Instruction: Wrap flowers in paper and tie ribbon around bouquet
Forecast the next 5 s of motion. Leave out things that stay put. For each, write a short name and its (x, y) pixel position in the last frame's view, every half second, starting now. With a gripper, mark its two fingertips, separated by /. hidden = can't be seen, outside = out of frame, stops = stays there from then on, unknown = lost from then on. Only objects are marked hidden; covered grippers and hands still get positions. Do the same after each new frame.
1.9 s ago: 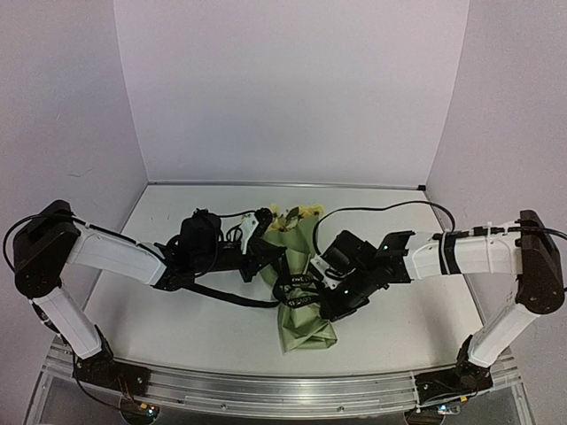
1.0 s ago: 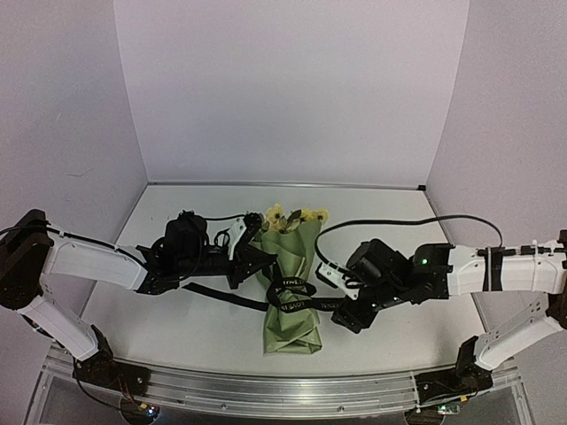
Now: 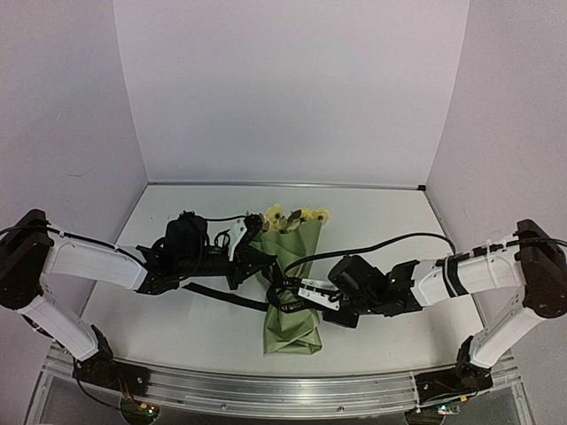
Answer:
left gripper: (277, 256)/(276, 259) (275, 259)/(273, 262) (272, 262)/(270, 265) (263, 260)/(263, 264) (241, 254)/(246, 259) (221, 248)/(230, 253) (270, 267)/(260, 280) (287, 278)/(274, 294) (288, 282)/(278, 297) (290, 285)/(280, 299) (292, 285)/(282, 299)
right gripper: (319, 305)/(322, 312) (314, 299)/(317, 304) (309, 292)/(312, 297) (307, 289)/(311, 294) (308, 289)/(313, 295) (309, 290)/(315, 296) (311, 291)/(316, 299) (310, 291)/(316, 300) (309, 289)/(315, 298) (304, 287)/(310, 296) (302, 288)/(308, 296)

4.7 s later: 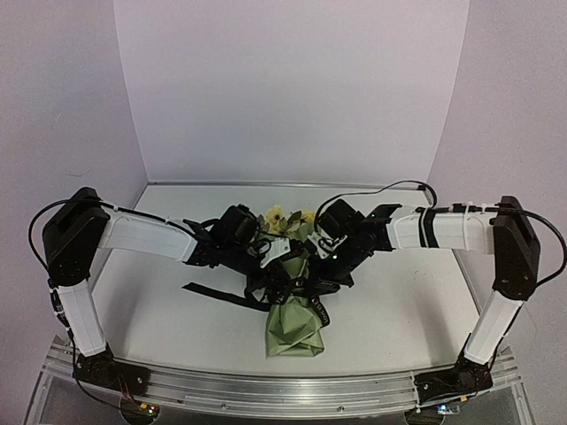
left gripper: (291, 285)/(281, 299) (292, 285)/(283, 299) (294, 284)/(284, 298) (293, 283)/(283, 297) (291, 280)/(281, 294) (292, 279)/(281, 293) (293, 281)/(282, 294) (294, 283)/(283, 295) (293, 270)/(284, 278) (289, 259)/(283, 264) (287, 262)/(281, 268)

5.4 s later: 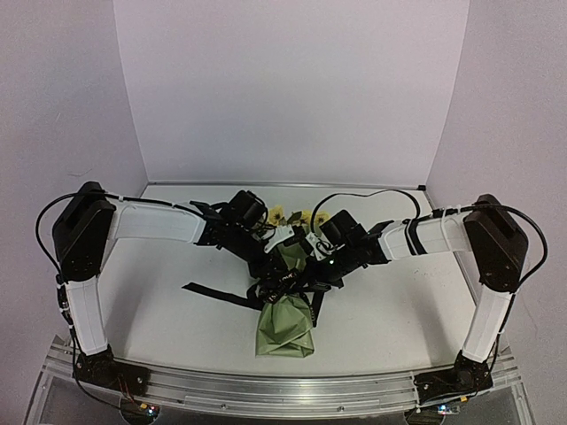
right gripper: (295, 281)/(299, 289) (295, 281)/(299, 289) (293, 281)/(299, 290) (294, 282)/(299, 289) (294, 282)/(299, 289) (295, 283)/(299, 289) (298, 283)/(301, 287) (293, 271)/(296, 275) (289, 267)/(291, 272) stops

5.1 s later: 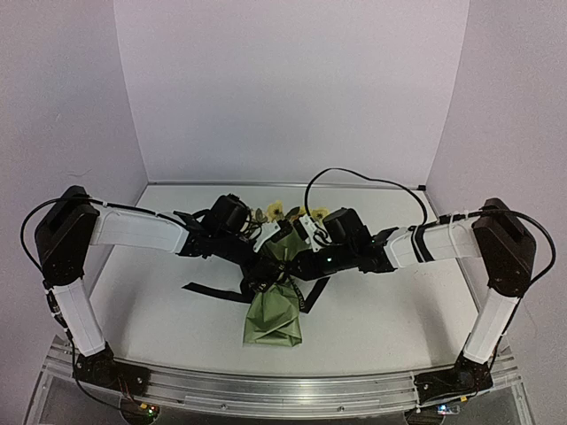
flower bouquet in green paper: (278, 270) (276, 268) (278, 270) (280, 268) (279, 263) (280, 265) (282, 265) (286, 265) (291, 264) stops
black printed ribbon: (265, 282) (263, 281) (265, 282) (266, 282) (265, 279) (266, 279) (268, 278) (272, 278) (278, 274) (283, 274) (283, 275)
left gripper: (283, 268)/(276, 276) (280, 267)/(274, 274) (280, 267)/(274, 275) (280, 265)/(275, 272) (280, 257)/(277, 263) (271, 254)/(270, 260) (272, 246)/(270, 250) (284, 248)/(282, 252) (300, 241)/(297, 244) (317, 242)/(314, 245) (309, 250)/(306, 253)
right gripper: (286, 266)/(289, 271) (283, 261)/(285, 267) (289, 267)/(291, 273) (295, 273)/(298, 278) (297, 274)/(300, 279) (299, 275)/(301, 280) (303, 278)/(307, 283) (307, 275)/(312, 283) (313, 270)/(317, 277) (317, 272)/(320, 278) (317, 274)/(320, 280)

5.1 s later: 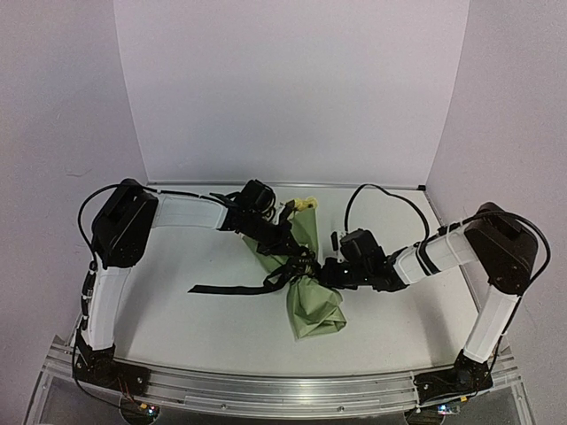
flower bouquet in green paper: (294, 264) (291, 266) (289, 271) (287, 276) (287, 276) (287, 276) (287, 276) (287, 276) (284, 277) (281, 278) (279, 279)
black printed ribbon: (283, 275) (281, 276) (277, 282) (273, 288) (277, 287) (285, 287) (285, 289) (287, 285) (285, 285) (281, 286) (280, 287)
left gripper: (307, 251)/(305, 255) (292, 261)/(288, 265) (289, 267)/(285, 271) (290, 269)/(286, 272) (305, 260)/(302, 264) (323, 251)/(320, 255) (315, 256)/(311, 259) (303, 249)/(300, 252) (299, 254)/(296, 257) stops
right gripper: (317, 274)/(320, 280) (323, 278)/(326, 282) (308, 278)/(311, 283) (293, 280)/(297, 287) (314, 284)/(319, 292) (329, 283)/(333, 289) (332, 278)/(335, 286) (330, 275)/(335, 282) (322, 274)/(327, 282) (310, 280)/(317, 288) (306, 281)/(312, 290)

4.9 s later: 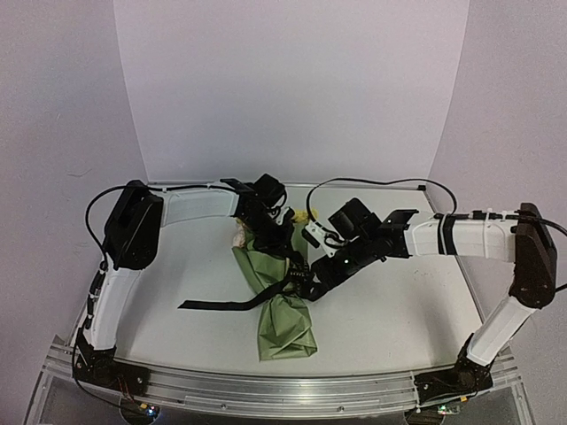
black printed ribbon: (280, 287) (280, 287) (280, 287) (278, 288) (276, 289) (275, 290) (274, 292) (272, 291) (267, 289) (263, 288) (262, 290)
left gripper: (296, 254)/(292, 257) (295, 251)/(292, 253) (295, 249)/(291, 252) (286, 253)/(283, 256) (277, 258)/(273, 261) (265, 268)/(261, 272) (252, 287)/(248, 291) (238, 281)/(235, 285) (227, 274)/(224, 279) (220, 268)/(217, 273) (228, 264)/(214, 276)
right gripper: (307, 280)/(313, 289) (304, 283)/(310, 292) (303, 283)/(309, 292) (307, 283)/(313, 292) (311, 283)/(317, 292) (315, 284)/(321, 293) (316, 279)/(326, 294) (318, 281)/(326, 297) (313, 289)/(319, 304) (308, 294)/(313, 309) (297, 288)/(303, 303)

